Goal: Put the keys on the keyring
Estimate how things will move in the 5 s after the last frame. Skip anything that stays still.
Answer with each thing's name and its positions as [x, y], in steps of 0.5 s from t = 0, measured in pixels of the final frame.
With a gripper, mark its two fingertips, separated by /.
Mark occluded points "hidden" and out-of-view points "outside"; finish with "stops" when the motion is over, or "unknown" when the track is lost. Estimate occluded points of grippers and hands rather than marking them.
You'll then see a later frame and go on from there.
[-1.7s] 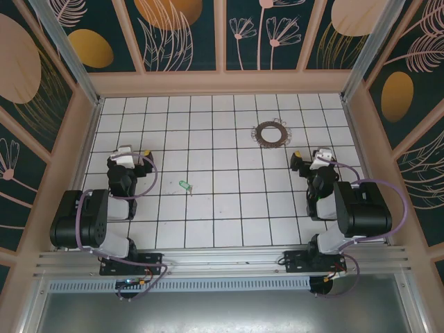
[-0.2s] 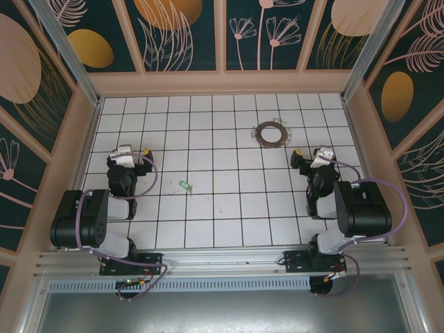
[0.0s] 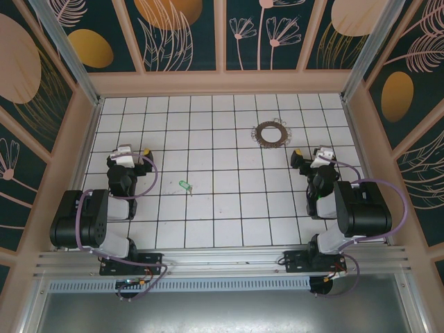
metal ring disc with keyrings: [271, 134] [271, 134] [271, 134] [271, 134] [271, 134] [271, 134] [271, 134] [270, 135] [269, 135] [264, 142] [246, 163]
robot's left gripper: [121, 152]/[145, 150] [121, 152]/[145, 150] [114, 142]/[140, 139] [160, 133]/[177, 134] [208, 147]/[221, 157] [207, 156]/[223, 162] [204, 159]/[220, 164] [204, 159]/[220, 164] [203, 159]/[219, 164] [202, 159]/[219, 165] [195, 163]/[214, 167]
robot's right gripper: [299, 150]/[323, 153] [299, 149]/[323, 153] [303, 132]/[329, 136] [274, 138]/[297, 138] [261, 143]/[279, 141] [265, 147]/[276, 146] [265, 145]/[274, 144] [269, 146]/[271, 146] [269, 147]/[269, 147] [266, 145]/[267, 145] [241, 181]/[241, 181]

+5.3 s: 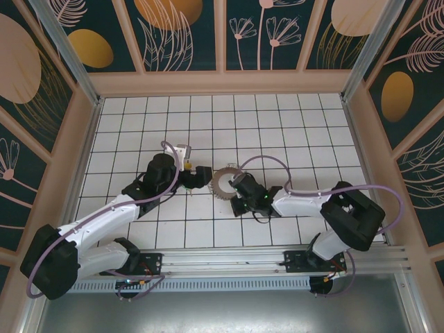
metal ring disc with keyrings: [228, 182] [227, 186] [227, 186] [227, 186] [227, 186] [227, 186] [227, 185] [228, 186] [232, 195] [227, 198] [229, 206]
robot's left gripper: [192, 166]/[211, 169] [188, 166]/[208, 169] [186, 170]/[206, 173] [187, 171]/[206, 174] [187, 171]/[207, 174] [187, 171]/[207, 174] [187, 171]/[207, 174] [186, 170]/[206, 173] [190, 167]/[208, 173] [202, 167]/[209, 178] [215, 179]/[218, 198]
robot's right gripper: [235, 202]/[235, 202] [231, 198]/[240, 195] [237, 205]/[244, 203] [235, 204]/[238, 203] [236, 205]/[240, 203] [235, 201]/[241, 200] [236, 201]/[239, 201] [239, 200]/[239, 200] [238, 190]/[238, 190] [231, 195]/[231, 195] [229, 199]/[229, 198]

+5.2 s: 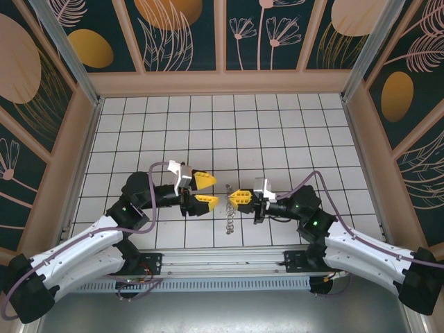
metal ring disc with keyrings: [230, 209] [230, 210] [230, 210] [230, 211] [226, 207] [223, 212] [222, 214] [223, 217] [224, 219] [227, 223] [230, 226]
robot's left gripper: [217, 182]/[219, 198] [226, 191]/[227, 202] [228, 197]/[228, 201] [228, 197]/[228, 198] [227, 191]/[227, 192] [219, 200]/[219, 201] [220, 208]/[220, 208] [221, 210]/[221, 211] [222, 209]/[222, 210] [223, 205]/[225, 217] [226, 205]/[227, 213]
robot's right gripper: [230, 198]/[230, 198] [231, 200]/[231, 200] [231, 200]/[231, 200] [231, 199]/[232, 197] [232, 203]/[234, 196] [231, 209]/[233, 201] [225, 213]/[227, 205] [223, 215]/[224, 208] [225, 210]/[225, 210] [229, 210]/[229, 210] [230, 212]/[230, 212]

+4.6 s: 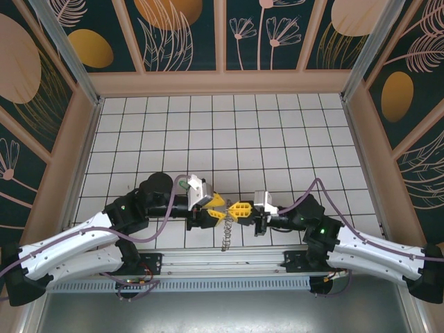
metal ring disc with keyrings: [228, 224] [231, 226] [233, 222] [231, 215] [228, 217] [225, 220] [223, 222] [221, 223] [219, 224] [219, 224] [218, 220]
robot's left gripper: [224, 204]/[226, 216] [226, 206]/[227, 213] [227, 210]/[227, 211] [227, 206]/[227, 207] [220, 207]/[220, 208] [218, 209]/[218, 210] [217, 210]/[218, 210] [217, 210]/[217, 211] [219, 214]/[219, 214] stops
robot's right gripper: [229, 211]/[229, 211] [231, 212]/[231, 212] [232, 211]/[232, 211] [229, 204]/[231, 198] [230, 215]/[232, 207] [226, 216]/[229, 208] [221, 212]/[223, 207] [221, 210]/[221, 210] [221, 213]/[221, 213] [221, 213]/[221, 213] [222, 213]/[223, 207]

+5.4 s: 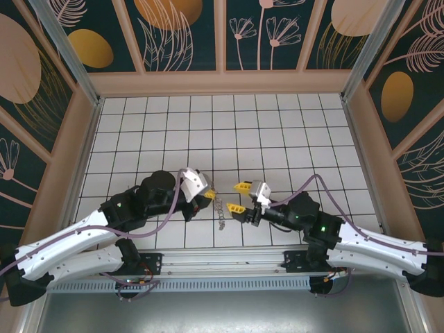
metal ring disc with keyrings: [217, 205] [197, 190] [177, 176] [162, 170] [162, 171] [163, 173] [163, 173] [164, 174] [166, 174] stops
key with green tag: hidden hidden [187, 187] [187, 187] [187, 187] [186, 186] [186, 186] [196, 194] [221, 205] [226, 207] [226, 207]
robot's left gripper: [214, 194]/[214, 195] [193, 171]/[194, 171] [170, 161]/[170, 161] [152, 160]/[153, 160] [154, 163]/[154, 163] [154, 163]/[155, 163] [155, 163]/[155, 163] [155, 164]/[156, 164] [158, 164]/[158, 164] stops
robot's right gripper: [227, 203]/[233, 189] [241, 181]/[249, 173] [221, 194]/[225, 186] [197, 187]/[200, 179] [192, 193]/[194, 185] [191, 190]/[192, 185] [191, 188]/[191, 188] [198, 193]/[198, 193] [230, 207]/[230, 207] [232, 208]/[233, 206] [227, 204]/[234, 198]

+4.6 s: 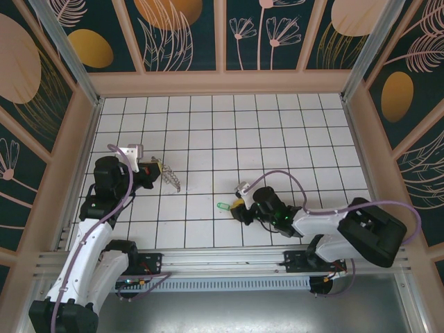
robot's right gripper: [231, 208]/[235, 204] [226, 205]/[233, 199] [227, 209]/[233, 204] [230, 209]/[232, 207] [230, 210]/[230, 209] [227, 214]/[227, 214] [226, 221]/[230, 217] [223, 210]/[229, 205] [225, 211]/[230, 207] [224, 216]/[228, 212] [226, 215]/[227, 214]

